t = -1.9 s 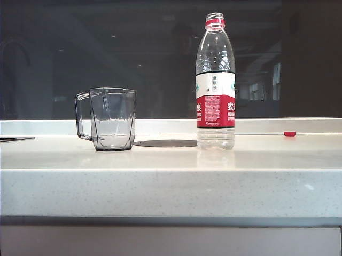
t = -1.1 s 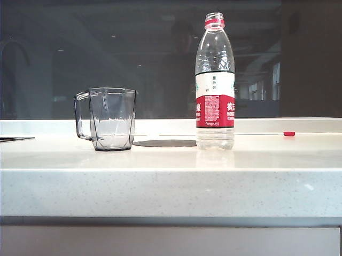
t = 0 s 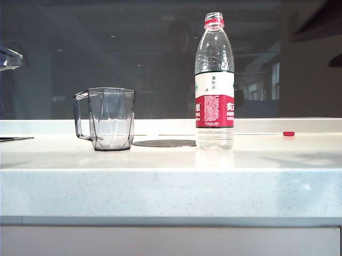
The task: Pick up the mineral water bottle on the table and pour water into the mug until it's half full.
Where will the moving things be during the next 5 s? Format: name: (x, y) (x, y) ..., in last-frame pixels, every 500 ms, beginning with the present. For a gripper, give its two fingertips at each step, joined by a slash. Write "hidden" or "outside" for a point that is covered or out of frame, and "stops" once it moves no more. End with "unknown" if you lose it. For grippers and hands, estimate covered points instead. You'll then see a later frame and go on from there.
clear water bottle with red and white label: (215, 82) (215, 82) (215, 82) (215, 82) (215, 82) (215, 82) (215, 82) (215, 82) (215, 82) (210, 75) (188, 74)
robot's left gripper: (18, 60)/(18, 60) (18, 60)/(18, 60) (17, 60)/(17, 60) (17, 60)/(17, 60) (18, 60)/(18, 60) (18, 60)/(18, 60) (18, 60)/(18, 60) (17, 60)/(17, 60) (17, 60)/(17, 60) (6, 65)/(6, 65) outside
robot's right gripper: (291, 32)/(334, 58) (228, 81)/(273, 90) (201, 113)/(243, 119) (198, 103)/(239, 110) (192, 96)/(230, 103) (192, 97)/(230, 104) (194, 98)/(228, 104) (195, 98)/(227, 103) (197, 99)/(225, 102) (197, 98)/(224, 97) (183, 93)/(206, 81)

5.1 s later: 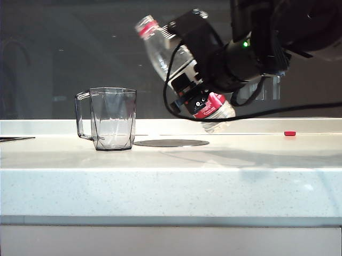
clear water bottle with red and white label: (183, 74) (174, 70) (176, 77) (179, 78) (183, 72) (185, 74) (187, 74) (188, 73) (188, 68) (187, 62) (201, 37)
robot's right gripper: (180, 96)/(199, 82) (176, 92)/(190, 74) (183, 98)/(191, 76) (189, 95)/(193, 71) (194, 87)/(196, 63) (195, 87)/(195, 63) (198, 86)/(197, 62) (198, 85)/(197, 60) (193, 87)/(197, 64) (188, 82)/(205, 66) (191, 54)/(216, 54)

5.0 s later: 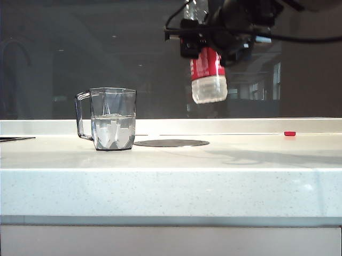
clear water bottle with red and white label: (202, 35) (249, 65) (252, 82) (250, 83) (245, 82) stops
robot's right gripper: (192, 55)/(216, 56) (231, 82)/(257, 86) (235, 98)/(261, 101) (231, 100)/(264, 104) (223, 111)/(266, 114) (243, 101)/(289, 107) (205, 61)/(250, 76) (247, 9)/(248, 10) outside outside outside

